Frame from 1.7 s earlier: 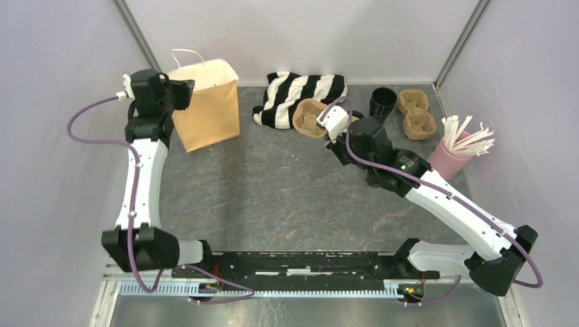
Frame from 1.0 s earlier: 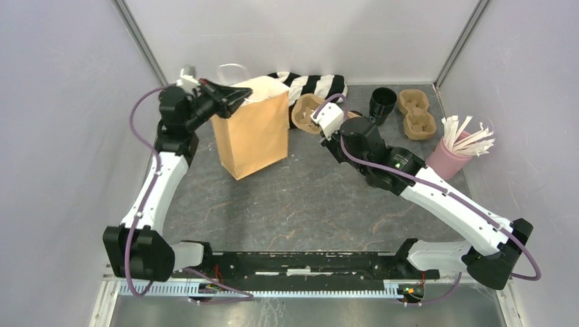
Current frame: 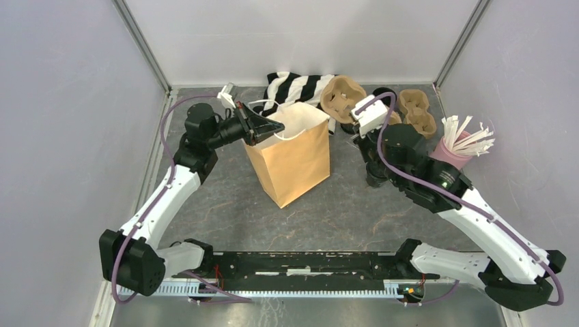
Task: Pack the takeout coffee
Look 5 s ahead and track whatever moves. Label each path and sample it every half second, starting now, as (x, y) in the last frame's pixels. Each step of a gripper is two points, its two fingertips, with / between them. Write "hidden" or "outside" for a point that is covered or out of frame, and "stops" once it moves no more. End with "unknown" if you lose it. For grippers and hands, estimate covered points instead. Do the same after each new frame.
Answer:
brown paper bag: (289, 154) (295, 160) stops
cardboard cup carrier: (360, 107) (342, 107) (333, 109) (330, 109) (311, 84) (281, 67) (282, 73) (288, 81) (291, 85) (295, 83) (310, 77)
robot's left gripper: (284, 126)/(284, 126) (279, 120)/(286, 114) (292, 102)/(296, 99) (295, 98)/(295, 98) (280, 78)/(280, 78) (245, 62)/(245, 62) (248, 73)/(248, 73) (252, 83)/(252, 83) (252, 84)/(252, 84) (253, 84)/(253, 84) (243, 119)/(253, 106)
robot's right gripper: (357, 130)/(357, 130) (345, 125)/(345, 125) (334, 129)/(335, 128) (333, 131)/(334, 130) (329, 129)/(354, 109) (352, 66)/(369, 69) (338, 66)/(336, 73) (334, 78)/(333, 82) (332, 82)/(331, 84) (329, 86)/(329, 86) (357, 66)/(357, 66)

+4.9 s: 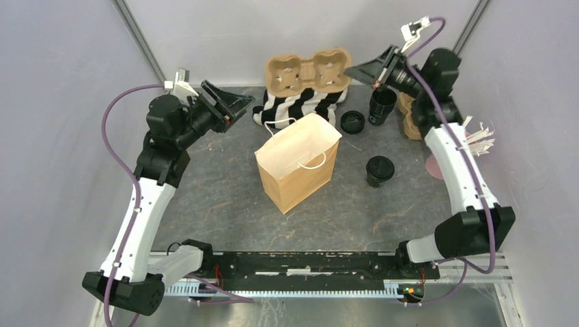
cardboard cup carrier: (308, 72) (314, 97) (319, 123) (319, 141) (308, 147) (299, 152) (295, 154) (294, 156) (296, 160) (300, 168) (300, 164)
robot's left gripper: (245, 109)/(253, 98) (236, 158)/(248, 146) (252, 164)/(262, 156) (262, 157)/(270, 151) (252, 161)/(265, 152) (248, 186)/(258, 177) (257, 184)/(266, 177) (257, 185)/(266, 178) (252, 187)/(264, 178) (247, 163)/(263, 152) (262, 158)/(267, 155)
robot's right gripper: (346, 71)/(346, 71) (367, 104)/(367, 104) (363, 117)/(363, 117) (346, 128)/(346, 128) (335, 133)/(335, 133) (323, 138)/(323, 138) (317, 142)/(317, 142) (313, 147)/(313, 147) (316, 132)/(327, 131) (324, 129)/(345, 121) (333, 136)/(333, 136)

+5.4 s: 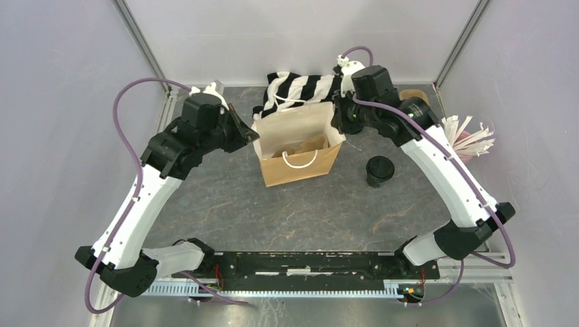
brown paper bag: (298, 144) (290, 146) (288, 150) (289, 137) (293, 140) (299, 149) (304, 149) (303, 148) (302, 156) (295, 167) (293, 161)
cardboard cup carrier: (298, 153) hidden hidden (289, 144) (294, 150) hidden hidden hidden (299, 160) (289, 165) (288, 165)
robot's left gripper: (257, 135)/(257, 135) (239, 152)/(256, 144) (239, 149)/(257, 141) (251, 142)/(251, 142) (248, 121)/(248, 121) (235, 141)/(258, 134) (267, 109)/(286, 110) (289, 105)/(295, 106) (293, 116)/(293, 116) (295, 148)/(295, 148) (283, 132)/(283, 132)
robot's right gripper: (332, 122)/(332, 122) (327, 139)/(344, 136) (323, 136)/(341, 131) (326, 131)/(326, 131) (335, 115)/(335, 115) (328, 140)/(351, 134) (325, 128)/(348, 120) (332, 123)/(335, 122) (328, 124)/(328, 124) (326, 153)/(326, 153) (324, 139)/(325, 137)

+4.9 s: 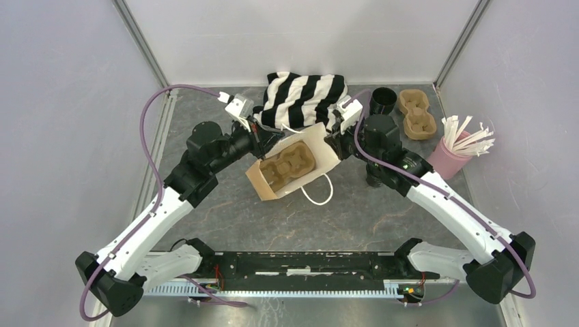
brown paper bag: (293, 162) (292, 159) (295, 156) (293, 153) (292, 151) stops
robot's left gripper: (284, 132)/(284, 132) (283, 127)/(283, 127) (281, 116)/(281, 116) (286, 116)/(286, 116) (287, 116)/(287, 116) (287, 115)/(287, 115) (288, 115)/(288, 115) (288, 114)/(288, 114) (287, 113)/(287, 113) (279, 108)/(291, 111) (238, 114)/(264, 112)
robot's right gripper: (324, 138)/(325, 138) (329, 125)/(350, 114) (368, 148)/(396, 144) (368, 168)/(393, 161) (369, 168)/(393, 161) (369, 169)/(393, 162) (371, 169)/(395, 162) (371, 169)/(393, 163) (371, 169)/(393, 163) (372, 169)/(392, 163) (371, 162)/(391, 157)

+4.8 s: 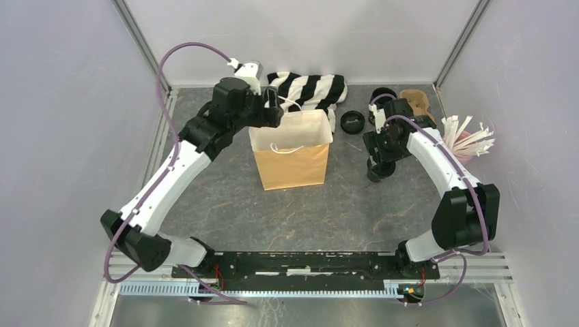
brown paper bag: (291, 149) (291, 149) (291, 149) (291, 149) (290, 155) (287, 162) (287, 169) (288, 176) stops
black lidded coffee cup: (380, 167) (374, 158) (362, 139) (343, 122) (317, 139) (305, 167) hidden hidden hidden hidden hidden
robot's left gripper: (257, 108)/(281, 111) (238, 128)/(258, 124) (249, 134)/(256, 133) (255, 129)/(255, 129) (254, 138)/(254, 138) (256, 149)/(256, 149) (254, 159)/(254, 159) (252, 164)/(252, 164) (250, 167)/(250, 167) (250, 172)/(250, 172) (254, 175)/(254, 175)
robot's right gripper: (372, 165)/(392, 160) (367, 157)/(386, 151) (360, 140)/(380, 132) (349, 121)/(370, 107) (321, 150)/(335, 127) (307, 181)/(317, 155) (298, 191)/(302, 165) (288, 191)/(288, 166) (283, 199)/(284, 175) (295, 201)/(297, 177) (296, 189)/(298, 166)

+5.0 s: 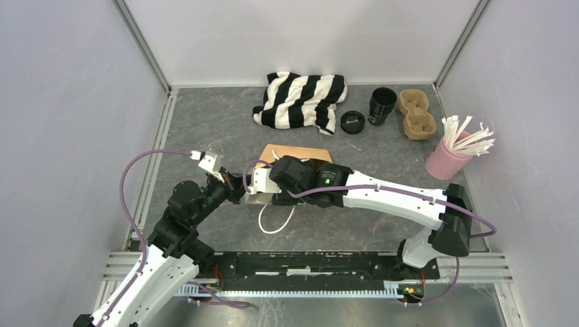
brown paper bag: (288, 176) (286, 178) (284, 179) (283, 173) (283, 173) (282, 170) (281, 168) (280, 168) (279, 168) (281, 169) (283, 170)
robot's left gripper: (254, 175)/(254, 175) (250, 176)/(250, 176) (248, 172)/(248, 172) (250, 175)/(250, 175) (250, 174)/(250, 174) (249, 173)/(249, 173) (249, 172)/(249, 172) (250, 173)/(250, 173) (251, 174)/(251, 174) (251, 166)/(251, 166) (249, 160)/(249, 160)
robot's right gripper: (296, 189)/(298, 166) (298, 185)/(297, 162) (295, 186)/(289, 164) (299, 173)/(294, 151) (292, 175)/(286, 155) (300, 166)/(296, 146) (297, 166)/(293, 145) (297, 167)/(294, 146) (291, 166)/(289, 146) (288, 170)/(288, 149) (293, 185)/(293, 163)

